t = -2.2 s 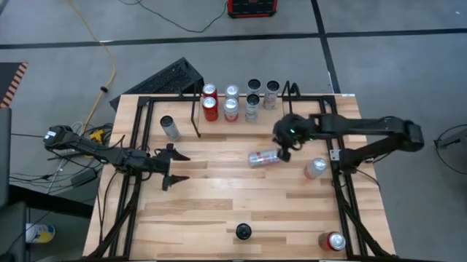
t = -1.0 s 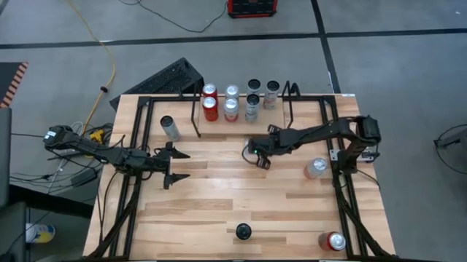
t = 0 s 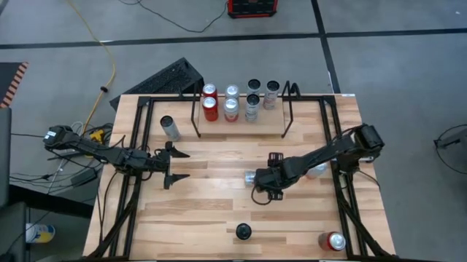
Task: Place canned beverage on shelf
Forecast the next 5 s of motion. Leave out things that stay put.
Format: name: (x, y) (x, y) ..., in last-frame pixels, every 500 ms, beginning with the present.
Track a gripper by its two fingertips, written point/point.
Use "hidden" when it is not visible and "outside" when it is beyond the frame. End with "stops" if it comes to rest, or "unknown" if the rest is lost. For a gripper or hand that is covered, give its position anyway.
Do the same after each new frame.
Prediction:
silver and pink can with black lid: (263, 178) (267, 171) (271, 163) (276, 152) (273, 141) (273, 145) (266, 150) (257, 146) (254, 142) stops
robot's right gripper: (270, 184)/(271, 168) (271, 187)/(270, 173) (280, 164)/(275, 153) (287, 142)/(275, 139) (278, 135)/(266, 135) (278, 138)/(266, 138) (275, 141)/(260, 140) (271, 145)/(257, 144) (259, 167)/(259, 151) (257, 150)/(258, 135) (258, 155)/(259, 142)

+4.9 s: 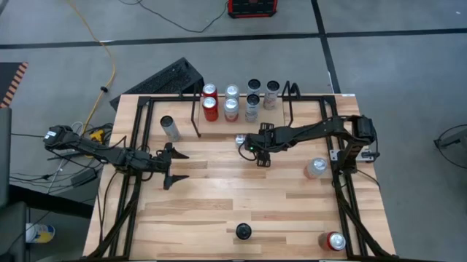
silver and pink can with black lid: (254, 141) (252, 149) (252, 157) (252, 162) hidden hidden hidden (256, 166) (252, 167) (246, 169) (241, 166)
robot's left gripper: (190, 158)/(190, 176) (190, 158)/(190, 176) (198, 163)/(197, 181) (212, 170)/(209, 188) (214, 168)/(211, 187) (213, 169)/(209, 187) (213, 169)/(209, 188) (218, 170)/(214, 189) (232, 167)/(228, 184) (231, 160)/(231, 178) (232, 164)/(230, 182)
robot's right gripper: (258, 153)/(260, 139) (259, 169)/(260, 155) (266, 168)/(269, 154) (262, 168)/(263, 154) (260, 175)/(258, 163) (267, 170)/(265, 157) (280, 169)/(272, 159) (278, 157)/(268, 149) (265, 146)/(254, 144) (261, 154)/(250, 152) (248, 155)/(237, 153)

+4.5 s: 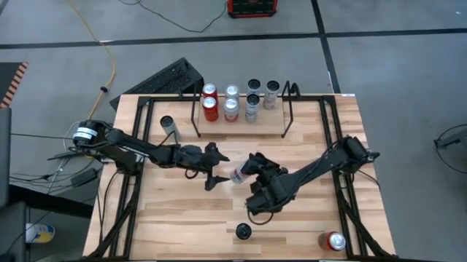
silver and pink can with black lid: (246, 169) (241, 166) (236, 164) (231, 161) (234, 160) (234, 165) (234, 166) (233, 166) (233, 166) (238, 164) (253, 147)
robot's left gripper: (231, 160)/(231, 178) (232, 164)/(230, 182) (231, 171)/(228, 182) (231, 163)/(230, 174) (232, 158)/(231, 170) (233, 163)/(232, 176) (233, 163)/(231, 176) (234, 161)/(232, 174) (234, 161)/(233, 173) (234, 161)/(233, 173) (231, 153)/(231, 172)
robot's right gripper: (261, 154)/(250, 152) (248, 155)/(237, 153) (245, 151)/(234, 149) (248, 148)/(236, 142) (265, 158)/(269, 138) (249, 170)/(250, 148) (243, 173)/(243, 152) (241, 174)/(242, 153) (237, 177)/(237, 156) (238, 172)/(239, 156) (257, 153)/(259, 138)

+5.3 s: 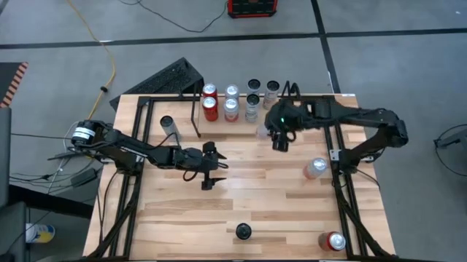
silver and pink can with black lid: (268, 125) (271, 116) (271, 117) (271, 119) (271, 119) (271, 119) (271, 118) (271, 118) (272, 117) (272, 115) (272, 112)
robot's left gripper: (228, 158)/(227, 177) (227, 159)/(227, 178) (227, 159)/(227, 178) (227, 159)/(227, 177) (227, 159)/(227, 177) (226, 159)/(226, 178) (226, 160)/(225, 179) (222, 169)/(219, 188) (210, 166)/(207, 186) (206, 164)/(204, 184) (206, 164)/(204, 184)
robot's right gripper: (267, 136)/(269, 122) (270, 122)/(272, 110) (269, 122)/(270, 110) (270, 120)/(271, 108) (270, 121)/(271, 108) (267, 115)/(269, 101) (267, 137)/(269, 128) (270, 135)/(270, 134) (269, 129)/(269, 128) (270, 126)/(270, 126) (273, 120)/(273, 120)

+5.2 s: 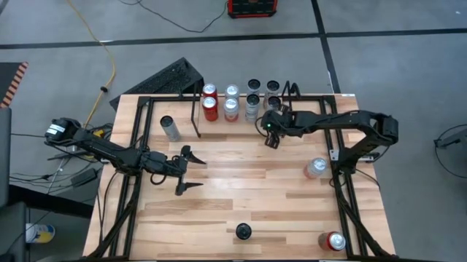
robot's right gripper: (270, 125)/(271, 125) (267, 121)/(267, 121) (267, 116)/(267, 116) (267, 112)/(267, 112) (271, 125)/(271, 125) (274, 115)/(274, 115) (273, 115)/(273, 115) (255, 122)/(255, 122) (250, 116)/(250, 116) (252, 111)/(252, 110) (253, 108)/(253, 108)

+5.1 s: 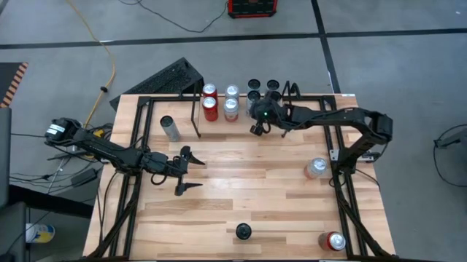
robot's left gripper: (206, 165)/(203, 184) (206, 165)/(203, 184) (205, 167)/(202, 186) (205, 167)/(202, 186) (205, 167)/(202, 186) (205, 167)/(202, 186) (208, 168)/(204, 188) (209, 152)/(209, 173) (216, 156)/(216, 176) (231, 174)/(227, 195) (233, 183)/(226, 204)
robot's right gripper: (252, 110)/(253, 110) (236, 124)/(236, 124) (225, 120)/(225, 120) (228, 116)/(228, 116) (230, 113)/(230, 113) (230, 114)/(230, 113) (239, 136)/(239, 136) (258, 166)/(259, 166) (262, 182)/(262, 181) (262, 183)/(262, 182) (264, 192)/(264, 191)

